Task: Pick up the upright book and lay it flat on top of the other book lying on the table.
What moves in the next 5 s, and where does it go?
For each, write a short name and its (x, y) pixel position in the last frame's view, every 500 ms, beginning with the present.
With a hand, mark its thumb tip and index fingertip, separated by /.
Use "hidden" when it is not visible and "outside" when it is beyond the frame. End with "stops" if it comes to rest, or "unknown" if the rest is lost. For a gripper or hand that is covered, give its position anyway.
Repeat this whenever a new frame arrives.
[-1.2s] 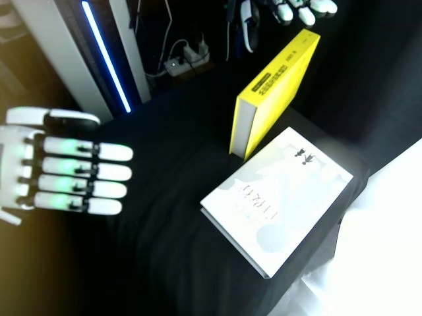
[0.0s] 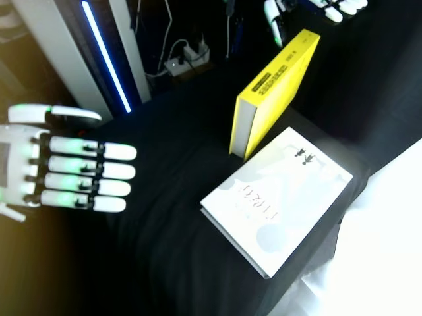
yellow book: (272, 95) (271, 95) (270, 95) (271, 93) (260, 89) (254, 88) (246, 89) (236, 92) (225, 94) (219, 92) (214, 90)
white book: (277, 202) (278, 203) (280, 205) (301, 220) stops
left robot hand: (100, 119)/(135, 153) (102, 121)/(136, 154) (104, 124)/(137, 156) (106, 131)/(138, 161) (108, 136)/(139, 166) (108, 137)/(140, 164) (123, 121)/(158, 131) (159, 99)/(199, 81) (189, 105)/(220, 88) (191, 114)/(214, 110) (186, 112)/(209, 109)
right robot hand: (281, 46)/(339, 20) (278, 47)/(324, 38) (275, 48)/(304, 57) (260, 51)/(288, 46) (253, 40)/(280, 39) (251, 34)/(279, 34) (246, 28)/(275, 32) (239, 29)/(266, 36) (230, 28)/(254, 38) (229, 19)/(256, 35) (236, 14)/(277, 21)

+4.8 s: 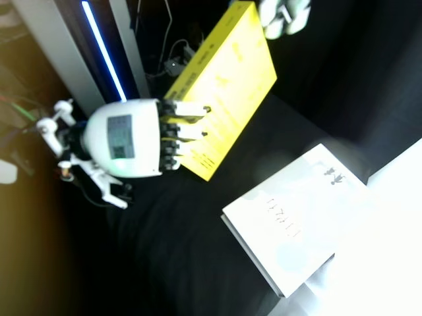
yellow book: (218, 91) (206, 89) (204, 92) (221, 97) (240, 115) (263, 156) (282, 188) (287, 185) (292, 190) (294, 197) (295, 201)
left robot hand: (190, 115)/(212, 112) (181, 107)/(203, 103) (170, 103)/(192, 98) (183, 95)/(207, 85) (203, 104)/(230, 93) (233, 151)/(262, 150) (258, 187)/(288, 195) (265, 187)/(294, 194) (273, 192)/(305, 201) (271, 202)/(301, 214) (260, 204)/(288, 215)
right robot hand: (232, 12)/(269, 34) (243, 18)/(290, 1) (251, 47)/(305, 6) (253, 43)/(300, 7) (250, 46)/(297, 11) (247, 51)/(295, 14) (245, 56)/(292, 17) (246, 56)/(290, 17) (241, 56)/(285, 18) stops

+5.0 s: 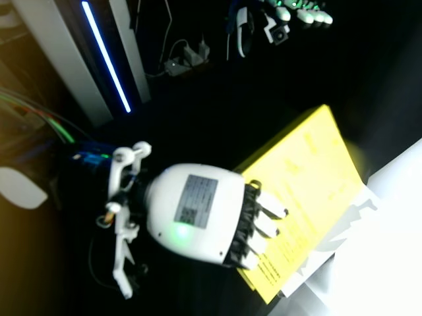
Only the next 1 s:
yellow book: (295, 201) (315, 208) (315, 208)
left robot hand: (260, 204)/(288, 215) (245, 187)/(301, 210) (218, 181)/(273, 209)

